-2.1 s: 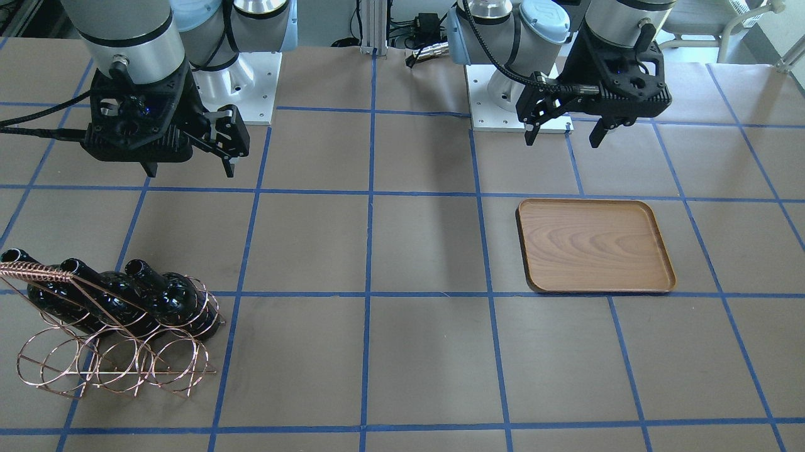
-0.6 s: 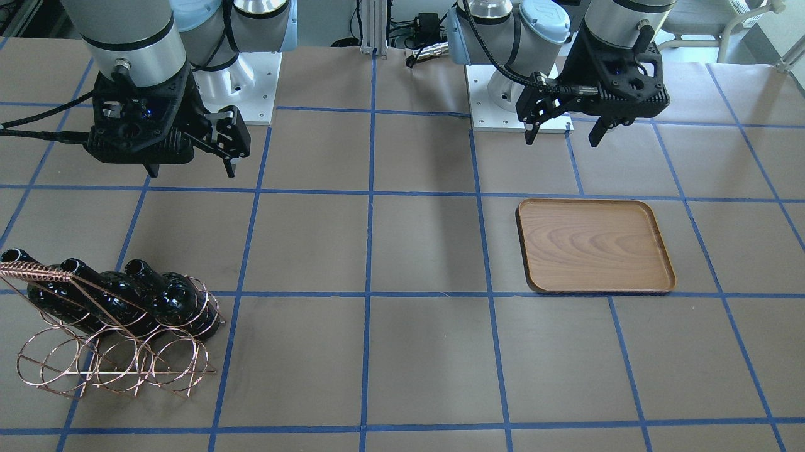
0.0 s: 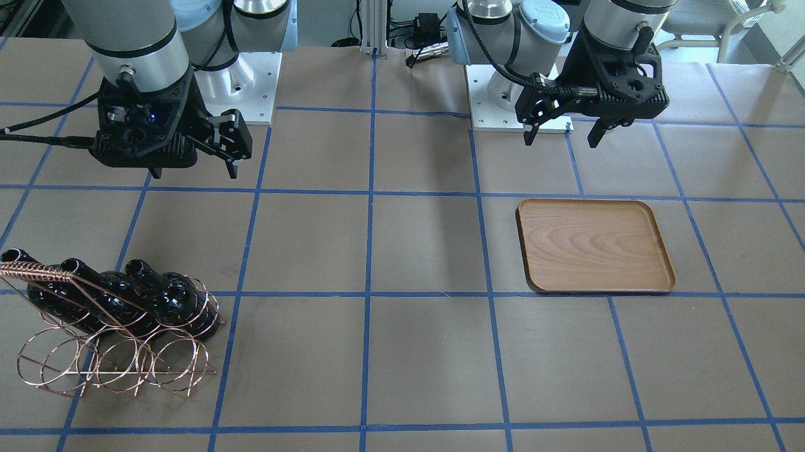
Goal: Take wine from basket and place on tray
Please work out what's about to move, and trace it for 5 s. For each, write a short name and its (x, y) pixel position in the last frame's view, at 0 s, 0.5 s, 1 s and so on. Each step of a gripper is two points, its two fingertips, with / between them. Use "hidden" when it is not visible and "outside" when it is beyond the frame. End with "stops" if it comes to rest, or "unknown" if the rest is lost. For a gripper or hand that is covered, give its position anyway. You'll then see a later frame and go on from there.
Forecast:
robot's right gripper: (232, 174)/(163, 174) (231, 175)/(162, 174) (220, 176)/(152, 175) (190, 180)/(120, 180) (155, 191)/(86, 192) (131, 210)/(65, 211) (115, 246)/(52, 249) (113, 266)/(59, 268) (104, 274)/(68, 276) (101, 279)/(74, 281) (87, 277)/(61, 279)

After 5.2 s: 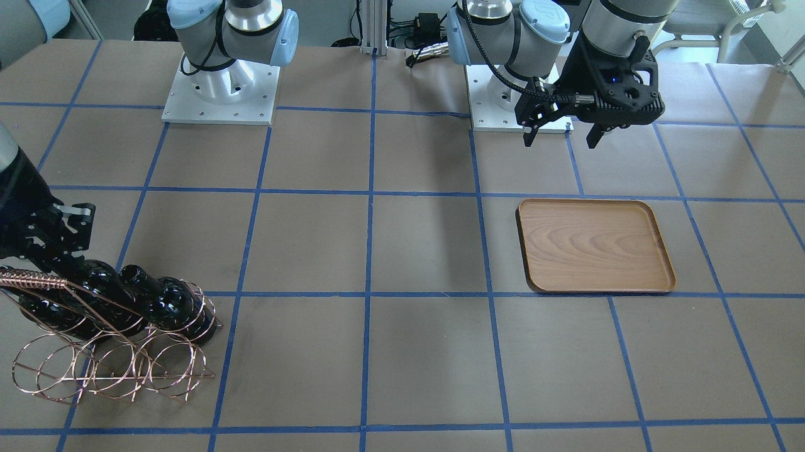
dark wine bottle: (107, 293) (137, 244) (168, 195) (277, 164) (349, 167) (387, 184) (425, 201) (429, 206) stops
robot's left gripper: (587, 144)/(529, 143) (587, 141)/(529, 140) (590, 142)/(531, 141) (605, 140)/(546, 141) (653, 134)/(594, 144) (666, 133)/(607, 146) (667, 133)/(609, 146) (666, 131)/(607, 144) (662, 135)/(604, 147) (658, 138)/(600, 149) (605, 140)/(546, 143)
robot's right gripper: (79, 266)/(52, 268) (69, 204)/(38, 206) (137, 135)/(106, 137) (282, 108)/(257, 108) (376, 121)/(355, 120) (436, 158)/(418, 156) (442, 169)/(424, 165) (441, 173)/(423, 169) (456, 173)/(410, 163) (447, 172)/(392, 166) (362, 183)/(302, 181)

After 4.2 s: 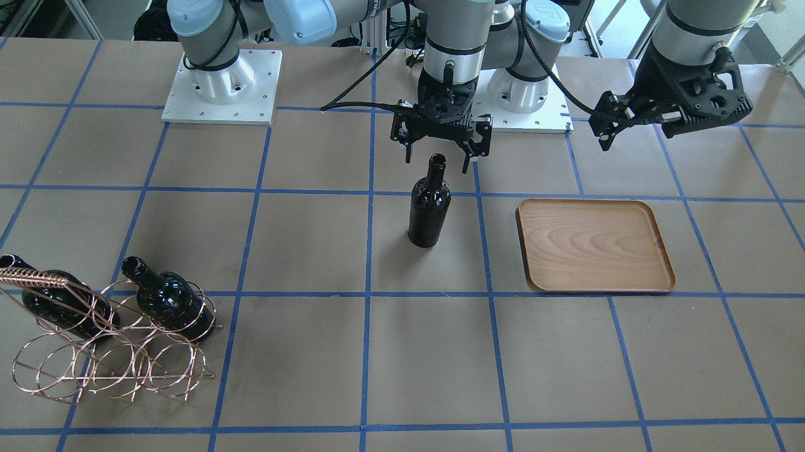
dark wine bottle: (429, 207) (429, 207) (429, 207) (429, 207) (429, 207) (429, 207) (429, 207) (428, 206) (428, 205) (468, 207) (532, 211)
robot's left gripper: (663, 135)/(605, 147) (643, 140)/(586, 149) (577, 138)/(518, 138) (528, 143)/(472, 136) (489, 156)/(436, 150) (469, 170)/(418, 164) (463, 178)/(419, 172) (458, 178)/(422, 174) (446, 176)/(429, 174) (465, 170)/(446, 168) (555, 170)/(535, 169)
robot's right gripper: (460, 170)/(409, 161) (423, 178)/(367, 172) (315, 179)/(251, 179) (231, 171)/(161, 173) (201, 175)/(129, 177) (203, 175)/(132, 179) (219, 174)/(150, 181) (223, 173)/(154, 181) (217, 174)/(147, 180) stops

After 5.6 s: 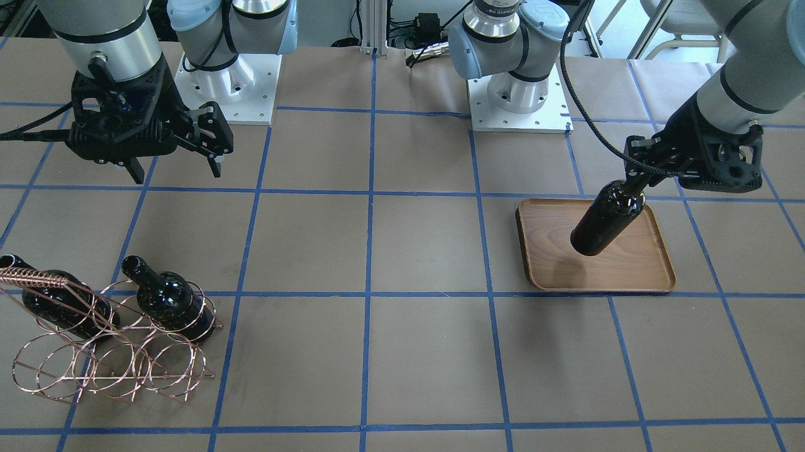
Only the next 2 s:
robot's left gripper: (647, 181)/(628, 180) (658, 189)/(641, 188) (659, 191)/(642, 190) (688, 177)/(638, 177) (666, 168)/(610, 171)

